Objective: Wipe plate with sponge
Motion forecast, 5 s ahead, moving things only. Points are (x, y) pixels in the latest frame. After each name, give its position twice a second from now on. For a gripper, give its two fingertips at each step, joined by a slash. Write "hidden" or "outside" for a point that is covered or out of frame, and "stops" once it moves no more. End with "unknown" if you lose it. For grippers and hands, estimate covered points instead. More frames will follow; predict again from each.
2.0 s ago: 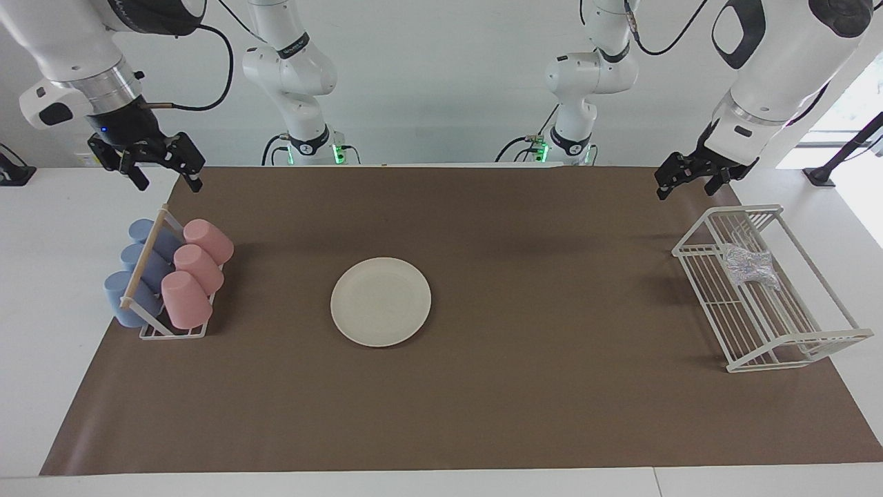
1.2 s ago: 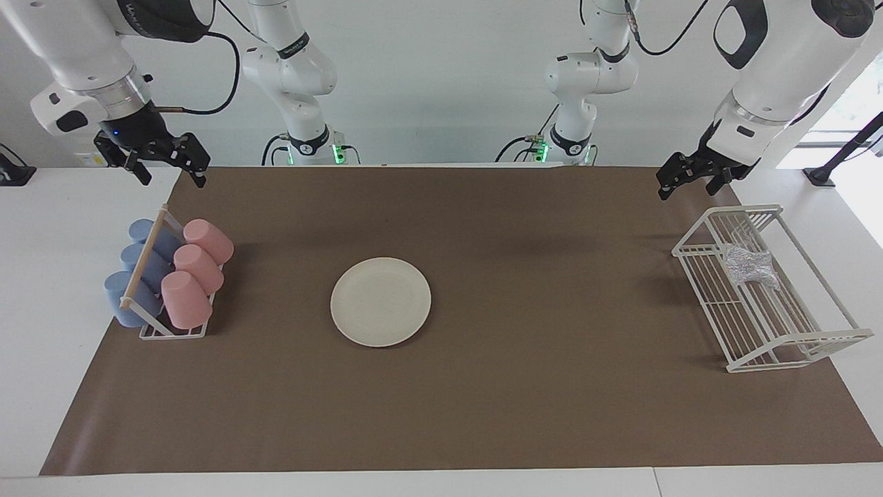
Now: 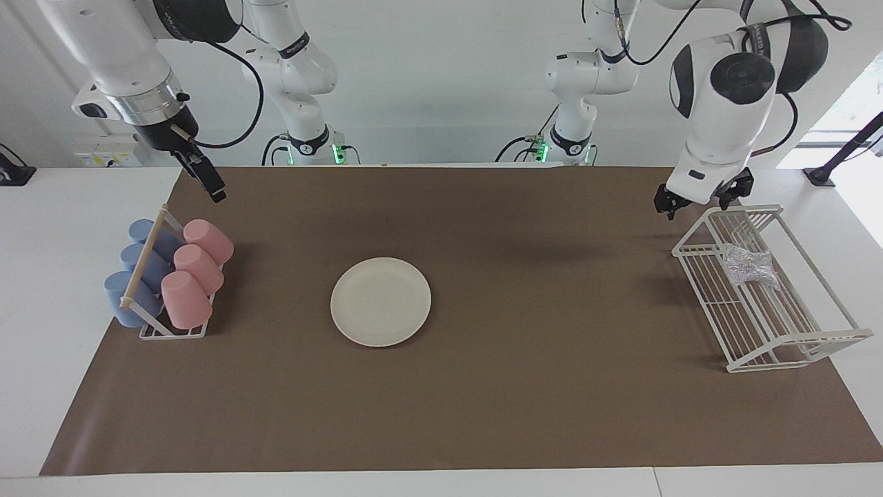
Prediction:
silver mesh sponge: (749, 265) (749, 265) (749, 265) (749, 265) (751, 266) (736, 259) (691, 240) (633, 217) (566, 202) (521, 181) (492, 172)
robot's left gripper: (673, 214)/(722, 205) (693, 255)/(742, 245) (706, 265)/(752, 253) (713, 263)/(749, 249) (730, 258)/(735, 256) (733, 258)/(735, 257) (705, 228)/(706, 227) (640, 190)/(641, 190) (581, 183)/(582, 183) (544, 164)/(545, 165) (513, 155)/(513, 156)
robot's right gripper: (192, 171)/(218, 198) (206, 165)/(216, 199) (231, 164)/(231, 201) (248, 157)/(243, 195) (286, 149)/(282, 187) (321, 151)/(317, 186) (364, 148)/(357, 182) (372, 148)/(365, 182) (378, 145)/(372, 179) (387, 146)/(380, 179) (436, 140)/(431, 170)

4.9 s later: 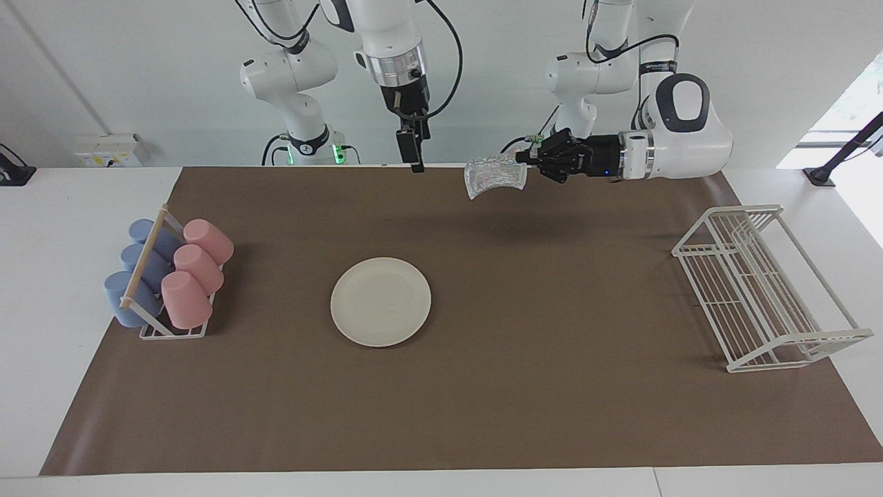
silver mesh sponge: (495, 174) (483, 167) (483, 166) (484, 164) (481, 163) (431, 206) (399, 263) (393, 292) (367, 298) (377, 294) (401, 287)
robot's left gripper: (519, 158)/(519, 158) (507, 153)/(507, 154) (507, 151)/(507, 152) (507, 150)/(507, 151) (506, 149)/(506, 151) (511, 138)/(513, 165) (529, 151)/(540, 178) (556, 171)/(578, 193) (587, 198)/(618, 208) (593, 202)/(625, 210) (595, 204)/(627, 212)
robot's right gripper: (426, 141)/(420, 171) (458, 143)/(454, 171) (467, 146)/(465, 172) (468, 161)/(468, 167) (467, 164)/(467, 166) (419, 196)/(419, 198) (382, 272)/(383, 274) (381, 297)/(381, 299) (351, 306)/(352, 308) (362, 302)/(363, 305) (391, 293)/(391, 296)

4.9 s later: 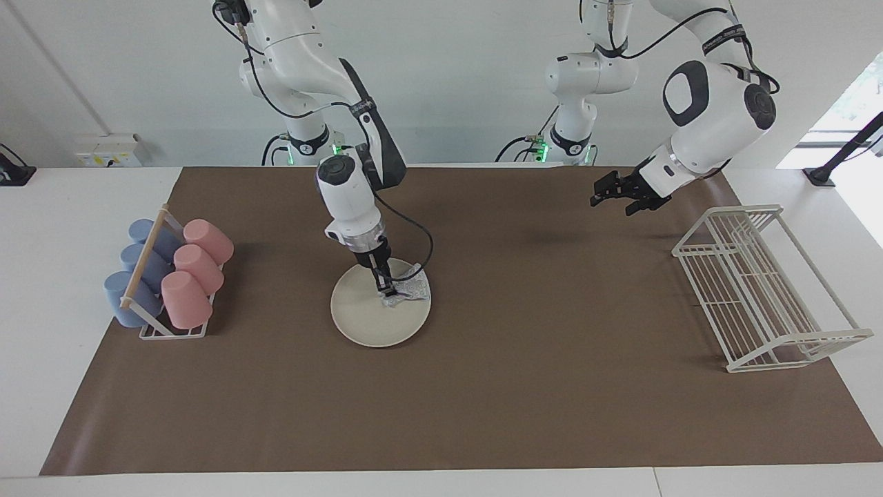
silver mesh sponge: (404, 286) (386, 293) (377, 295) (403, 285) (403, 278) (399, 211) (405, 175) (453, 175) stops
robot's left gripper: (594, 203)/(627, 212) (595, 205)/(628, 213) (596, 205)/(628, 213) (596, 205)/(628, 213) (593, 205)/(626, 213) (574, 196)/(602, 207) (549, 179)/(560, 194) (496, 172)/(501, 183) (475, 176)/(480, 184) (470, 182)/(472, 184) (469, 183)/(469, 183)
robot's right gripper: (390, 293)/(391, 296) (372, 300)/(372, 303) (361, 304)/(362, 306) (388, 293)/(389, 296) (387, 285)/(388, 288) (383, 217)/(384, 220) (386, 177)/(387, 180) (437, 179)/(437, 182) stops

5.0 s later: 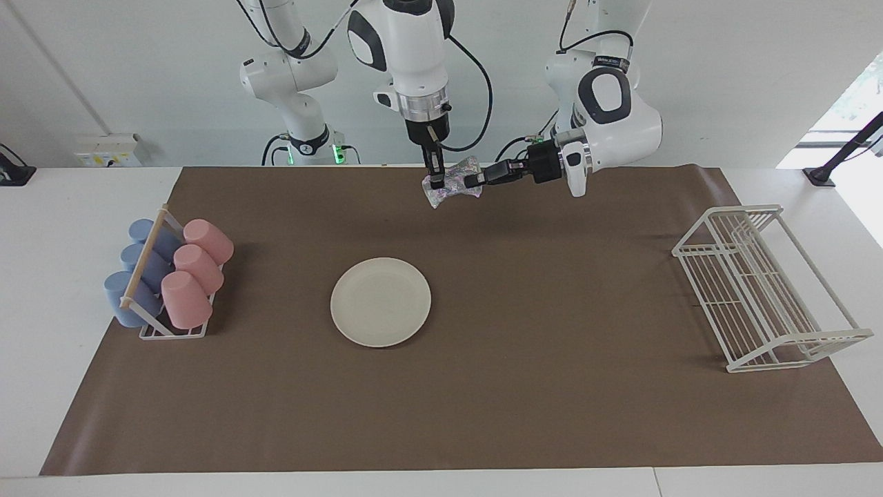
silver mesh sponge: (454, 182) (458, 186) (492, 201) (539, 210) (600, 220) (666, 223) (732, 226) (764, 249) (758, 264) stops
robot's left gripper: (469, 183)/(469, 183) (475, 185)/(476, 185) (509, 201)/(509, 201) (552, 209)/(554, 209) (611, 217)/(613, 217) (652, 209)/(654, 209) (720, 212)/(723, 210) (759, 246)/(761, 245) (745, 266)/(747, 264) (741, 271)/(759, 256) (727, 277)/(761, 247)
robot's right gripper: (437, 185)/(438, 188) (406, 183)/(420, 203) (313, 179)/(345, 199) (244, 188)/(286, 198) (225, 195)/(270, 198) (210, 212)/(256, 211) (207, 208)/(254, 207) (191, 198)/(237, 199) stops

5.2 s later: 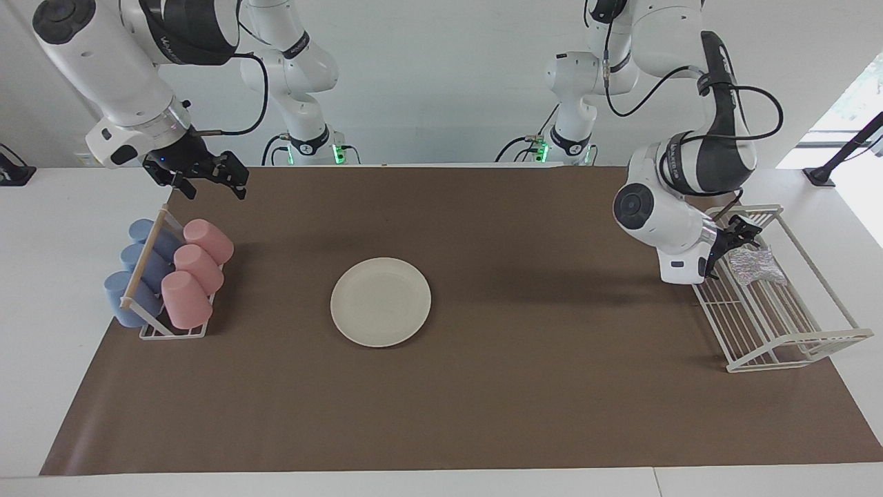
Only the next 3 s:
robot's left gripper: (719, 274)/(755, 244) (685, 260)/(724, 234) (680, 216)/(721, 201) (651, 185)/(692, 178) stops

